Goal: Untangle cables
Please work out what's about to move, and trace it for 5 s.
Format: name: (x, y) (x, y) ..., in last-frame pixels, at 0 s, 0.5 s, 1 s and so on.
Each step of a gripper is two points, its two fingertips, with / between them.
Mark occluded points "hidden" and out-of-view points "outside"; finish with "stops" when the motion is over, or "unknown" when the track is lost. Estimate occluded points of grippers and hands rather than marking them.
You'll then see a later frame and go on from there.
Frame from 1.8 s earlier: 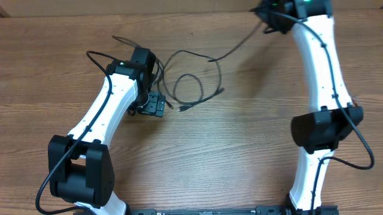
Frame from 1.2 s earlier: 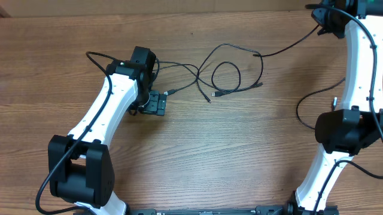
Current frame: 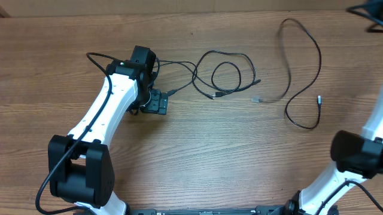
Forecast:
robot's left gripper: (133, 109)/(162, 111) (136, 110)/(164, 110) (137, 109)/(166, 109) (137, 108)/(166, 108) (138, 108)/(166, 108) (143, 106)/(171, 107) (149, 105)/(177, 108) stops
robot's right gripper: outside outside (337, 42)/(360, 57) (304, 91)/(332, 103) (312, 96)/(342, 117) (292, 115)/(314, 140) (283, 110)/(290, 137) (300, 110)/(301, 136) (301, 111)/(302, 133) (294, 112)/(299, 125) (301, 101)/(301, 101)

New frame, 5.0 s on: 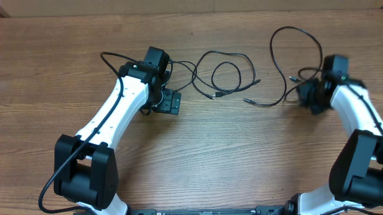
black cable with silver plugs: (290, 70) (305, 69) (316, 75) (318, 75) (318, 75) (318, 75) (318, 75) (318, 75) (318, 75) (319, 73) (320, 71)
robot's right gripper: (303, 98)/(303, 98) outside outside outside (358, 34)/outside (300, 69)/(325, 90) (272, 103)/(284, 128) (266, 99)/(274, 123) (267, 102)/(274, 123) (267, 109)/(269, 113) (268, 111)/(268, 111)

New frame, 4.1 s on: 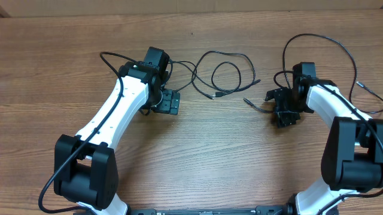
black cable with silver plugs: (318, 75) (320, 73) (321, 70) (333, 64) (347, 72) (358, 84) (361, 88) stops
robot's right gripper: (267, 102)/(274, 122) (268, 110)/(268, 111) (268, 110)/(268, 110) (315, 67)/(315, 67) outside outside outside (298, 51)/(323, 66) (259, 51)/(288, 53) (251, 74)/(275, 73) (244, 77)/(267, 73)

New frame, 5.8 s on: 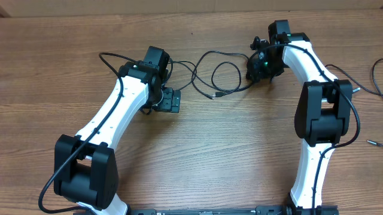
thick black USB cable: (226, 75) (226, 75) (226, 75) (225, 76) (225, 70) (234, 42) (256, 34) (297, 35) (324, 35) (318, 29) (297, 25)
thin black USB cable: (198, 76) (198, 76) (198, 76) (198, 76) (198, 74) (199, 65) (207, 67) (222, 71) (231, 74) stops
robot's right gripper: (249, 77)/(261, 74) (244, 78)/(257, 74) (257, 74)/(259, 73) (251, 75)/(256, 74) (254, 77)/(254, 77) (265, 13)/(265, 13) outside outside outside outside outside

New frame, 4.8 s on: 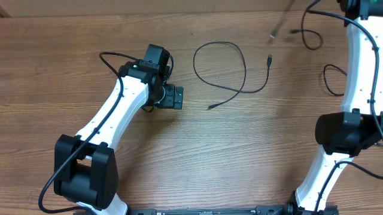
thick black USB cable: (300, 22) (292, 30) (293, 33) (294, 37) stops
robot's left gripper: (151, 103)/(179, 103) (151, 103)/(179, 103) (152, 101)/(180, 101) (152, 101)/(180, 101) (152, 100)/(180, 101) (154, 104)/(181, 107) (169, 108)/(198, 120) (143, 103)/(179, 113) (133, 122)/(168, 130) (135, 118)/(170, 124) (135, 119)/(170, 126)
robot's right gripper: outside outside (317, 13)/(325, 14) (307, 13)/(334, 17) outside (298, 21)/(331, 30) (263, 31)/(295, 38) (255, 29)/(288, 36) (247, 54)/(278, 66) (243, 77)/(270, 89) (248, 78)/(276, 87)

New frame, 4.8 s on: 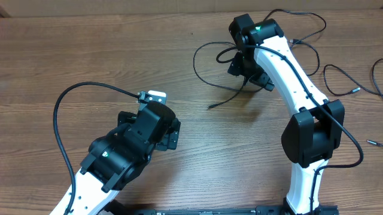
robot's left gripper: (136, 118)/(171, 124) (133, 119)/(169, 125) (124, 123)/(161, 128) (126, 130)/(162, 135) (126, 131)/(162, 136) (127, 117)/(164, 129) (121, 113)/(160, 127) (118, 132)/(154, 145) (116, 138)/(152, 152) stops
robot's right gripper: (241, 75)/(268, 86) (256, 85)/(286, 90) (264, 75)/(300, 83) (267, 76)/(304, 83) (276, 75)/(316, 84) (285, 93)/(329, 97) (286, 99)/(330, 102) (281, 95)/(325, 98) (281, 95)/(324, 98) (281, 95)/(324, 98) (281, 90)/(324, 93)

